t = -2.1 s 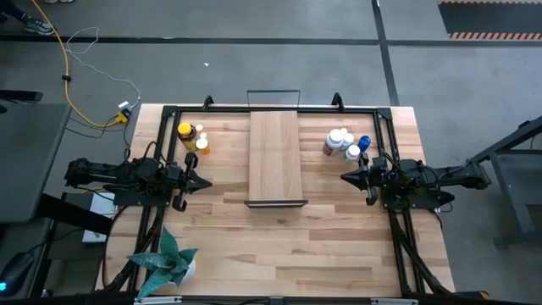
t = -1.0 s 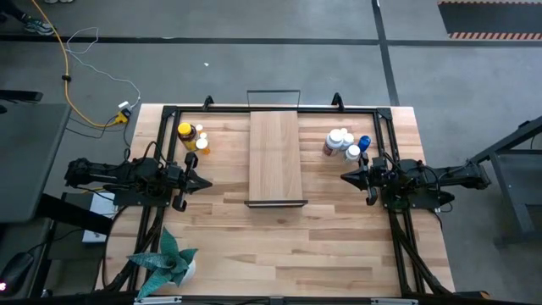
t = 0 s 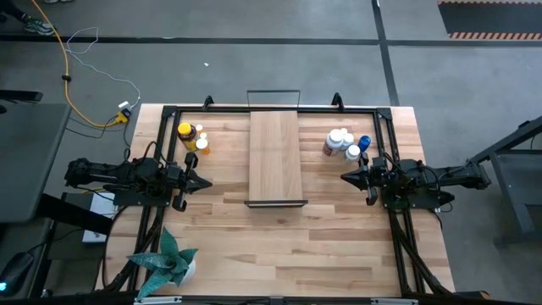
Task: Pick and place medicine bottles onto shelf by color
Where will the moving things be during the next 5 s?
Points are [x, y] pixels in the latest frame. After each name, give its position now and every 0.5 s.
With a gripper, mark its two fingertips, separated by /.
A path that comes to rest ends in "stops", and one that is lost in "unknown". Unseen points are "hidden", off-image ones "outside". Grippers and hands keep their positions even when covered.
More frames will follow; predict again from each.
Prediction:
amber bottle with yellow cap: [188, 137] [188, 137] [188, 137] [188, 137] [188, 137] [188, 137] [188, 137] [188, 137] [189, 137] [189, 136] [196, 124]
robot's left gripper: [212, 185]/[212, 186] [211, 185]/[211, 185] [203, 162]/[202, 165] [212, 133]/[221, 148] [180, 125]/[198, 131] [174, 126]/[192, 129] [177, 129]/[195, 131] [177, 129]/[194, 131] [181, 130]/[192, 131] [177, 126]/[188, 128] [184, 114]/[194, 116]

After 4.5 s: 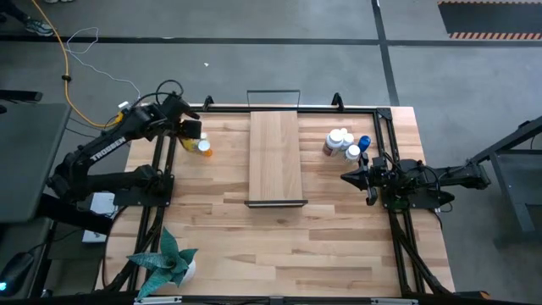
amber bottle with yellow cap: [189, 136] [196, 124] [232, 139] [261, 150] [261, 150] [260, 149] [261, 149] [261, 149] [262, 148] [264, 147] [268, 146]
robot's left gripper: [177, 126]/[188, 128] [184, 114]/[194, 116] [236, 117]/[243, 122] [254, 113]/[259, 117] [253, 131]/[256, 136] [248, 143]/[258, 154] [241, 156]/[253, 165] [247, 160]/[258, 169] [247, 159]/[259, 168] [253, 153]/[266, 161] [255, 156]/[268, 163]

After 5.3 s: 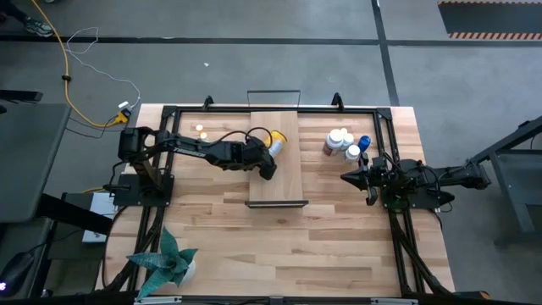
amber bottle with yellow cap: [272, 146] [270, 143] [265, 141] [269, 135] [275, 133] [281, 155] [283, 169] [280, 148] [275, 147] [269, 147] [267, 149]
robot's left gripper: [255, 155]/[267, 163] [255, 150]/[265, 158] [252, 150]/[259, 157] [238, 128]/[246, 136] [255, 138]/[262, 145] [261, 160]/[267, 166] [260, 165]/[261, 175] [265, 148]/[265, 161] [258, 160]/[258, 171] [253, 146]/[256, 157] [259, 150]/[261, 162]
robot's right gripper: [341, 177]/[341, 177] [341, 177]/[341, 177] [341, 177]/[341, 177] [341, 177]/[341, 177] [341, 177]/[340, 177] [340, 177]/[340, 177] [340, 177]/[340, 177] [340, 177]/[340, 177] [344, 168]/[344, 168] [334, 156]/[335, 153] [303, 156]/[308, 142]

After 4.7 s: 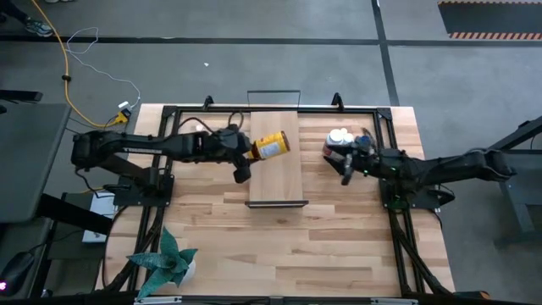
robot's left gripper: [255, 147]/[258, 159] [259, 149]/[261, 161] [249, 143]/[250, 155] [247, 150]/[246, 161] [253, 147]/[252, 159] [261, 146]/[260, 158] [265, 141]/[264, 154] [261, 137]/[260, 149] [252, 139]/[252, 151] [241, 144]/[241, 151] [232, 150]/[232, 150]
robot's right gripper: [323, 155]/[327, 146] [295, 157]/[299, 142] [287, 157]/[291, 140] [277, 159]/[280, 141] [273, 161]/[276, 144] [273, 162]/[276, 146] [272, 162]/[275, 146] [276, 158]/[279, 142] [284, 159]/[288, 143] [284, 162]/[284, 157] [278, 163]/[278, 163]

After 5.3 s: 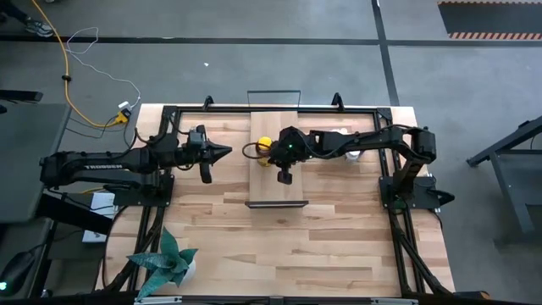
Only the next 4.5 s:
amber bottle with yellow cap: [265, 151] [262, 141] [260, 129] [260, 124] [260, 121] stops
robot's right gripper: [269, 163]/[269, 163] [260, 150]/[260, 150] [262, 132]/[262, 132] [267, 119]/[267, 119] [289, 124]/[289, 124] [320, 131]/[320, 131] [329, 134]/[342, 126] [330, 134]/[346, 128] [326, 138]/[342, 134] [328, 139]/[342, 134]

